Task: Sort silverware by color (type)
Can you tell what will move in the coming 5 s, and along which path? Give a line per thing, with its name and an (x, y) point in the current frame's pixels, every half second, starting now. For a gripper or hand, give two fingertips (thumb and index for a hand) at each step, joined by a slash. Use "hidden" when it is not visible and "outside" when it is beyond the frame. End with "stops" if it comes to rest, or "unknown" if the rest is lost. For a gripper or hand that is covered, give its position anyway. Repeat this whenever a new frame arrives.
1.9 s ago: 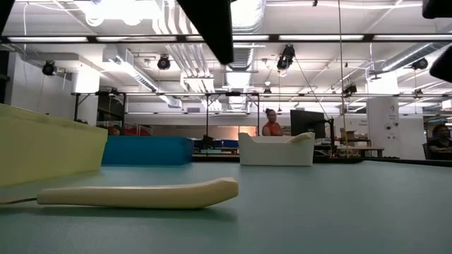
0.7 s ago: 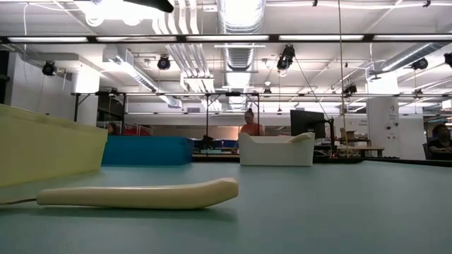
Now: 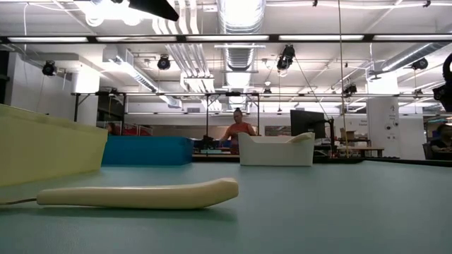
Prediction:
tan-handled table knife: hidden hidden (393, 99) (325, 72) (245, 42) (215, 34) (190, 41) (173, 60) (164, 82) (160, 106) (155, 114)
robot's left gripper: (177, 17)/(177, 17) (181, 22)/(181, 22) outside outside outside outside outside outside outside outside outside
robot's right gripper: outside outside outside (308, 55)/(308, 56) (223, 25)/(223, 26) (211, 14)/(212, 15) (188, 36)/(189, 36) (170, 53)/(170, 54) (162, 76)/(162, 76) (158, 103)/(159, 103) (154, 112)/(155, 112)

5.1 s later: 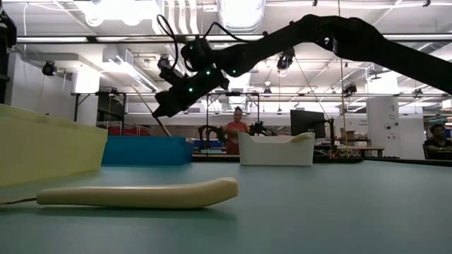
robot's right gripper: (154, 114)/(154, 113) (152, 118)/(153, 118) (149, 119)/(150, 119) (148, 118)/(148, 118) (148, 120)/(149, 119) (149, 120)/(149, 120) (147, 120)/(151, 119) (149, 110)/(152, 110) (144, 80)/(145, 81) (140, 18)/(140, 21) (174, 12)/(173, 15)

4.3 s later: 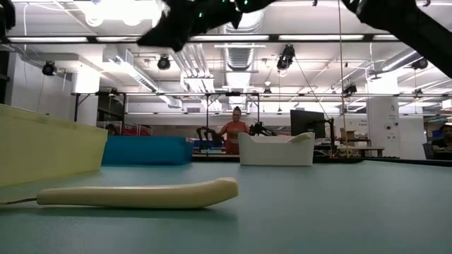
robot's left gripper: outside outside outside outside outside outside (180, 54)/(180, 54) (171, 129)/(168, 129) (166, 167)/(150, 184) (153, 186)/(138, 205) (147, 193)/(141, 201)
robot's right gripper: (140, 45)/(140, 47) (157, 11)/(156, 14) (206, 14)/(205, 17) (247, 2)/(245, 6) outside outside outside outside outside outside outside

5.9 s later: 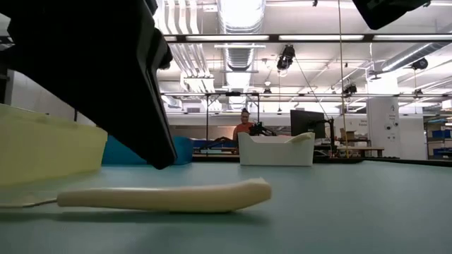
cream-handled utensil: (136, 198) (136, 199) (136, 199) (139, 199) (141, 199) (144, 190) (153, 143) (169, 93) (194, 37) (211, 32) (246, 40)
robot's left gripper: (171, 158)/(171, 158) (154, 163)/(152, 164) (132, 181)/(111, 198) (123, 212)/(108, 229) (112, 234)/(109, 237) (144, 189)/(142, 191) (172, 152)/(172, 153) (190, 85)/(190, 85) (221, 39)/(221, 39) (225, 32)/(225, 32) (255, 33)/(256, 32)

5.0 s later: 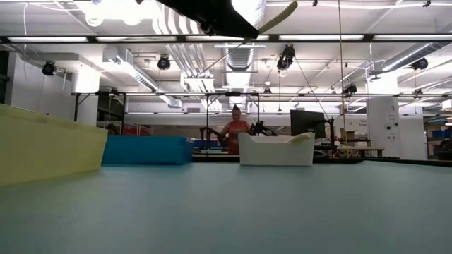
cream-handled utensil: (246, 40) (266, 56) (286, 81) (294, 93) (281, 113) hidden hidden (281, 147) stops
human hand: outside outside outside outside (226, 32)/(282, 21) (237, 148)/(279, 148) (210, 139)/(261, 148) (226, 49)/(265, 42) outside outside outside
robot's left gripper: (255, 33)/(256, 32) (269, 49)/(269, 49) (293, 74)/(293, 75) (298, 85)/(298, 86) (288, 106)/(288, 106) (288, 119)/(288, 119) (287, 121)/(287, 122) (289, 116)/(289, 116) (295, 91)/(295, 90) (267, 76)/(267, 76) (235, 70)/(235, 70)

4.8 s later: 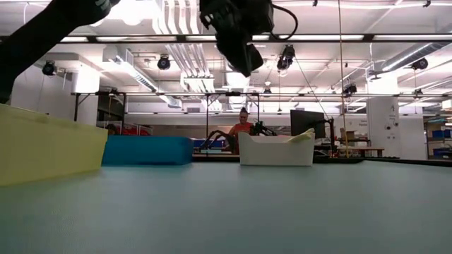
robot's left gripper: (248, 73)/(248, 73) (220, 61)/(220, 61) (213, 37)/(213, 37) (176, 19)/(176, 19) (145, 36)/(145, 36) (130, 71)/(130, 71) (112, 88)/(112, 88) (121, 89)/(121, 89) (118, 65)/(118, 65) (116, 65)/(116, 65) (117, 72)/(117, 72)
robot's right gripper: outside outside outside outside outside outside (385, 3)/(379, 6) (382, 6)/(377, 8) (383, 14)/(377, 16) (370, 31)/(366, 32) (362, 42)/(360, 45)

